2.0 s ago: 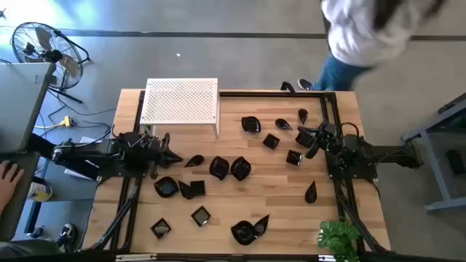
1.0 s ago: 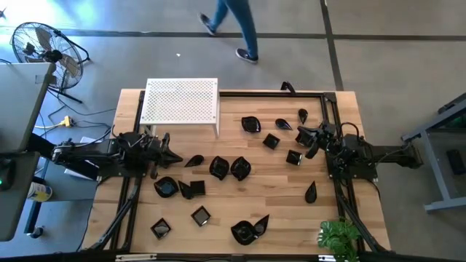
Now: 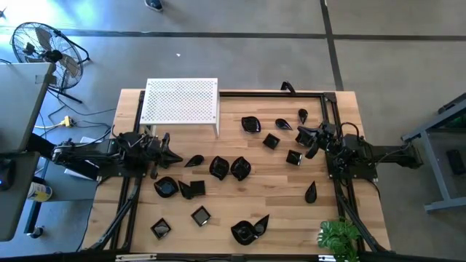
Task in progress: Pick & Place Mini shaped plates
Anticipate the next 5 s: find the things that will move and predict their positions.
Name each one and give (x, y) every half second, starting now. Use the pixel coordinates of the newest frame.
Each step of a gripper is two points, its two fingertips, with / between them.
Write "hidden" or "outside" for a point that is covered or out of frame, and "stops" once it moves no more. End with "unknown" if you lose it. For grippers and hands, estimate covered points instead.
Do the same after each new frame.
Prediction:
robot's left gripper: (183, 162)/(183, 162) (183, 162)/(183, 162) (184, 158)/(184, 158) (184, 148)/(184, 148) (189, 151)/(189, 151) (197, 149)/(197, 149) (207, 150)/(208, 152) (211, 159)/(212, 162) (212, 160)/(214, 164) (218, 161)/(221, 164) (210, 159)/(213, 163)
robot's right gripper: (298, 127)/(298, 127) (298, 127)/(298, 127) (298, 127)/(298, 127) (302, 122)/(302, 122) (300, 126)/(300, 126) (299, 125)/(299, 125) (302, 120)/(302, 120) stops

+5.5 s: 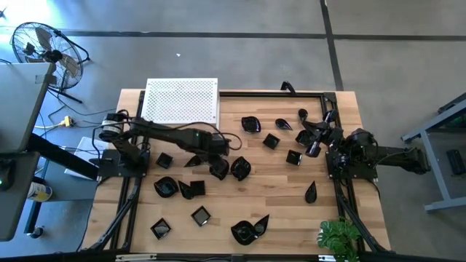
black leaf-shaped mini plate: (219, 167) (220, 169) (221, 170) (217, 172) (211, 167) (192, 140) (174, 113) (165, 101) (164, 100) (165, 100) (160, 100)
robot's left gripper: (211, 156)/(215, 159) (212, 160)/(215, 164) (214, 163)/(215, 164) (213, 164)/(213, 164) (208, 157)/(208, 157) (184, 123)/(184, 123) (165, 100)/(165, 100) (156, 95)/(156, 95) (156, 93)/(156, 93) (156, 92)/(156, 93) (152, 91)/(157, 94)

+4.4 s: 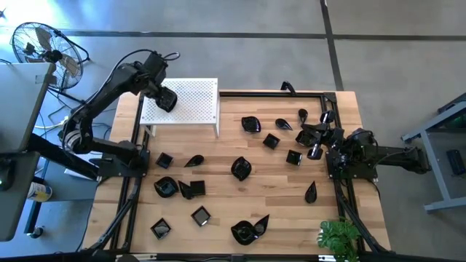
black leaf-shaped mini plate: (166, 100) (160, 100) (160, 99) (160, 99) (159, 99) (159, 99) (159, 99) (158, 99) stops
robot's left gripper: (158, 93)/(158, 93) (152, 91)/(157, 94) (171, 94)/(175, 96) (176, 104)/(176, 105) (170, 107)/(170, 107) (172, 103)/(172, 104) (165, 107)/(165, 107) (173, 104)/(173, 104) (162, 108)/(162, 108) (177, 106)/(177, 106) (212, 124)/(212, 124)

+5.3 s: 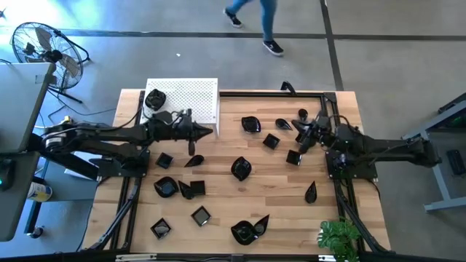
robot's left gripper: (213, 131)/(213, 131) (213, 142)/(213, 142) (204, 146)/(205, 149) (194, 147)/(195, 151) (190, 168)/(192, 172) (181, 166)/(185, 173) (182, 161)/(186, 168) (184, 162)/(186, 168) (184, 168)/(184, 168) (182, 165)/(182, 165) (182, 147)/(182, 147)
robot's right gripper: (290, 123)/(290, 123) (274, 139)/(275, 136) (273, 143)/(274, 140) (272, 146)/(273, 142) stops

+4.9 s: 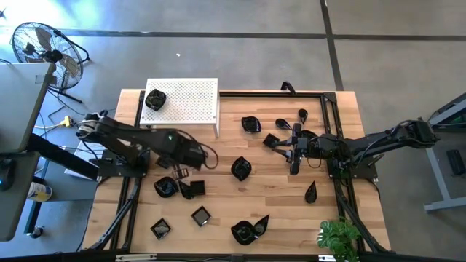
robot's left gripper: (178, 152)/(178, 152) (179, 116)/(179, 116) (173, 108)/(173, 108) (173, 106)/(173, 106) (174, 108)/(174, 108) (174, 108)/(174, 108) (175, 109)/(175, 109) (174, 108)/(176, 110) (177, 106)/(178, 108) (189, 101)/(189, 101) (187, 97)/(189, 100)

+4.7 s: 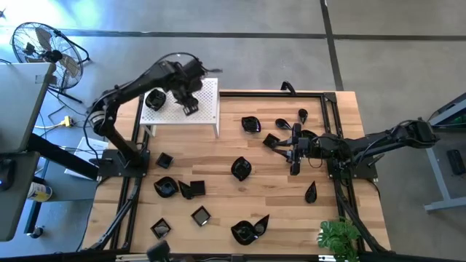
black teardrop-shaped mini plate: (184, 100) (185, 100) (185, 100) (184, 102) (180, 104) (177, 105) stops
robot's left gripper: (187, 99)/(187, 99) (193, 96)/(195, 101) (194, 100)/(194, 101) (194, 104)/(194, 104) (185, 107)/(185, 107) (185, 105)/(185, 105) (187, 114)/(187, 114) (189, 110)/(189, 110) (184, 101)/(184, 101) (179, 98)/(179, 98) (200, 94)/(200, 94)

